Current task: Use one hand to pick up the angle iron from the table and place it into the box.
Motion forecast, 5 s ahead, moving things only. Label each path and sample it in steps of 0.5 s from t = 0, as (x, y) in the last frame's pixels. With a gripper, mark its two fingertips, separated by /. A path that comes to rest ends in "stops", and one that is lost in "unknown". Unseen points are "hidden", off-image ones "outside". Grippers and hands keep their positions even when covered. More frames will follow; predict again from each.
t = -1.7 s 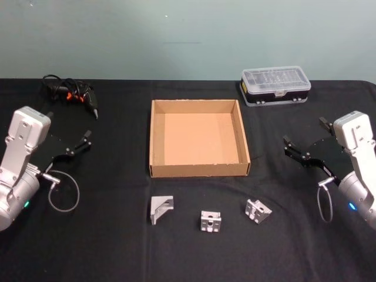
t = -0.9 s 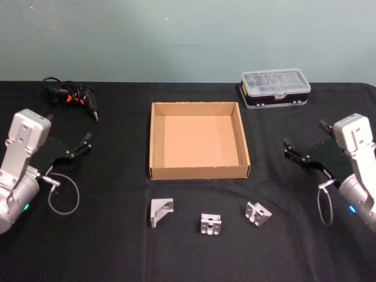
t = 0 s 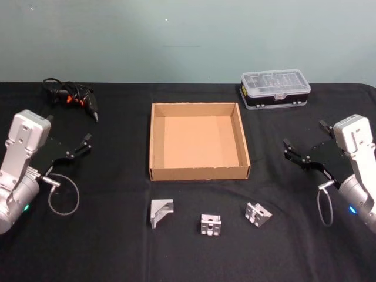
silver angle bracket: (258, 213) (258, 213) (258, 213) (258, 213) (258, 213) (258, 213) (258, 213) (258, 213) (258, 212) (260, 209) (261, 205)
robot's right gripper: (287, 140)/(321, 122) (296, 138)/(330, 121) (305, 145)/(338, 123) (288, 161)/(313, 135) (264, 190)/(285, 163) (253, 213)/(272, 185) (249, 224)/(268, 196) (245, 227)/(264, 198) (248, 222)/(261, 202) (256, 217)/(260, 211) (258, 215)/(261, 211)

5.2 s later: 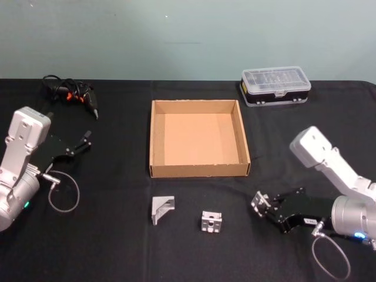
silver angle bracket: (261, 204) (262, 171) (237, 135) (226, 135) (222, 139) (218, 144) (216, 149) stops
robot's right gripper: (261, 209)/(264, 205) (263, 174)/(266, 170) (236, 137)/(239, 134) (224, 137)/(227, 134) (217, 143)/(220, 140) (215, 148)/(219, 144) (212, 148)/(224, 135) (219, 139)/(240, 116) (229, 153)/(246, 123) (230, 206)/(238, 167) (225, 238)/(229, 198)

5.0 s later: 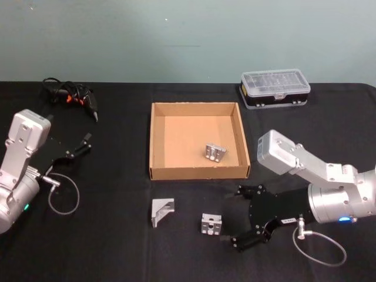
silver angle bracket: (211, 223) (211, 223) (211, 223) (211, 223) (211, 223) (212, 224) (212, 192) (204, 158) (191, 145) (189, 145) (190, 148)
robot's right gripper: (225, 238)/(229, 198) (219, 247)/(223, 208) (212, 248)/(216, 210) (210, 241)/(214, 208) (211, 233)/(213, 217) (213, 227)/(214, 222) (214, 205)/(215, 199) (207, 154)/(209, 149) (186, 148)/(188, 144) (186, 148)/(188, 144) (191, 148)/(193, 144)

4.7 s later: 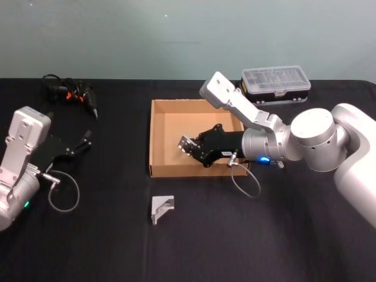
silver angle bracket: (189, 146) (191, 150) (193, 154) stops
robot's right gripper: (187, 149)/(189, 145) (192, 148)/(195, 143) (187, 150)/(197, 134) (194, 146)/(211, 118) (203, 169)/(214, 135) (195, 210)/(199, 170) (184, 223)/(186, 184) (177, 224)/(179, 187) (173, 224)/(175, 187) (169, 224)/(172, 187) (166, 219)/(168, 189)

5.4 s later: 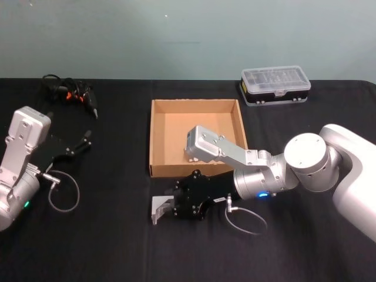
silver angle bracket: (162, 210) (161, 209) (172, 180) (190, 144) (217, 117) (218, 120) (216, 126) (216, 129) (217, 133) stops
robot's right gripper: (167, 212)/(168, 195) (170, 206)/(170, 202) (174, 186)/(174, 182) (200, 143)/(202, 139) (230, 116)/(233, 114) (226, 119)/(228, 117) (224, 126)/(226, 124) (224, 131)/(227, 127) (221, 128)/(235, 114) (226, 118)/(252, 95) (252, 117)/(281, 90)

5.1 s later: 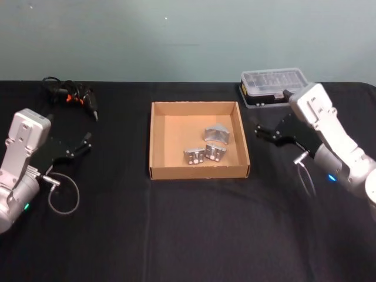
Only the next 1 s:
robot's right gripper: (256, 120)/(285, 94) (262, 128)/(292, 102) (262, 128)/(291, 101)

